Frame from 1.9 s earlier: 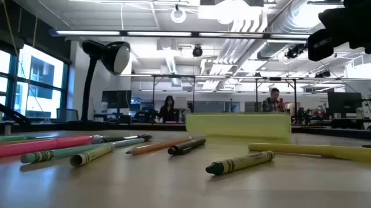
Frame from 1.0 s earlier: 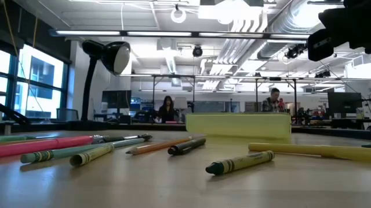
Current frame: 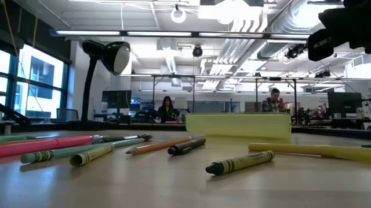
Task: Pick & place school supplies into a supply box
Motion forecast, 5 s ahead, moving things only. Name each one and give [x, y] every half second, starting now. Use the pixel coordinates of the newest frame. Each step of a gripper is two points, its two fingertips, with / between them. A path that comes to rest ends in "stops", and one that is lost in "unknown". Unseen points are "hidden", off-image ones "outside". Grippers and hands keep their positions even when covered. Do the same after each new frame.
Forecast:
robot's right gripper: [324, 14]/[324, 14] [324, 14]/[324, 14] [323, 14]/[323, 14] [323, 14]/[323, 14] [322, 14]/[322, 14] outside [295, 3]/[295, 3] [310, 23]/[310, 23] outside outside outside

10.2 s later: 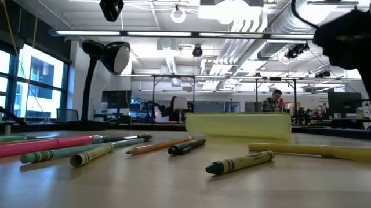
green crayon: [368, 146] [368, 146] [368, 146] [368, 146] hidden hidden [286, 89] [248, 105] hidden hidden hidden
robot's left gripper: outside outside outside outside outside outside outside outside outside outside [151, 5]/outside
robot's right gripper: outside outside outside outside outside outside [272, 79]/[272, 79] [239, 102]/[239, 102] [236, 121]/[237, 121] [231, 99]/[233, 101] [238, 32]/[239, 37]

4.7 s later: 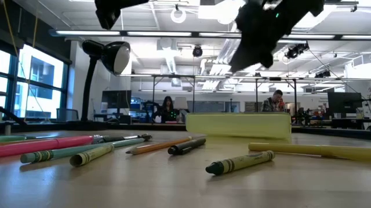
green-handled scissors: [20, 139] [20, 139] [20, 139] [20, 139] [20, 139] [20, 139] [22, 139] [42, 114] [93, 96] [163, 131] [177, 138]
yellow-green crayon: [92, 155] [92, 155] [92, 155] [92, 155] [92, 155] [92, 155] [92, 155] [92, 155] [89, 155] [82, 154] [78, 153]
robot's left gripper: outside outside outside [6, 78]/[8, 53] outside outside outside outside [108, 42]/[108, 42] [155, 76]/[155, 76] [172, 73]/[173, 70]
robot's right gripper: [230, 67]/[232, 70] [246, 10]/[246, 17] [249, 16]/[250, 23] [246, 23]/[247, 30] [246, 25]/[247, 30] [246, 25]/[247, 31] [246, 25]/[247, 31] [247, 24]/[248, 31] [247, 24]/[248, 31] [295, 52]/[296, 55] [294, 62]/[295, 64]

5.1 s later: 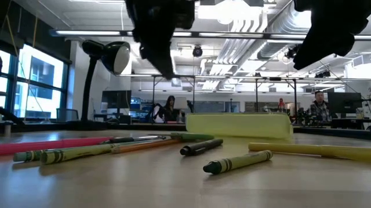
green-handled scissors: [177, 138] [177, 138] [174, 136] [170, 135] [158, 133] [165, 92] [205, 83] [239, 76] [243, 91] [236, 110] hidden
yellow-green supply box: [239, 126] [239, 126] [239, 126] [239, 126] [239, 126] [239, 126] [239, 126] [239, 126] [238, 126] [228, 129] [220, 129]
yellow-green crayon: [78, 153] [78, 153] [73, 153] [68, 153] stops
robot's left gripper: [169, 80]/[171, 77] [173, 107]/[182, 105] [171, 136]/[179, 136] [172, 137]/[178, 138] [174, 134]/[174, 134] [189, 94]/[189, 94] [237, 41]/[237, 41] [250, 64]/[250, 64] [257, 81]/[258, 81] [242, 104]/[242, 104] [236, 127]/[237, 129]
robot's right gripper: [295, 64]/[296, 67] [294, 66]/[294, 69] [294, 66]/[295, 68] [294, 65]/[294, 68] [294, 65]/[294, 68] [294, 65]/[294, 68] [322, 67]/[321, 71] [361, 52]/[356, 58] [369, 44]/[363, 50] outside/[369, 50] outside/[368, 50]

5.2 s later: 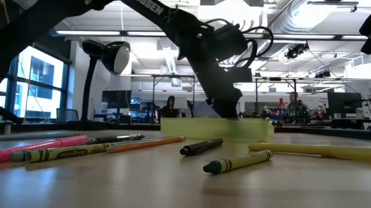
robot's left gripper: [237, 126]/[238, 128] [244, 96]/[246, 97] [172, 19]/[173, 14] [103, 9]/[103, 6] [46, 78]/[48, 80] [64, 38]/[65, 35] [56, 108]/[57, 106] [52, 123]/[55, 121] [53, 131]/[56, 129] [50, 134]/[53, 133] [61, 143]/[64, 141]
robot's right gripper: outside/[367, 50] [370, 44]/[364, 50] [368, 44]/[362, 50] [370, 44]/[363, 50] [360, 47]/[355, 53] [344, 52]/[341, 57] stops

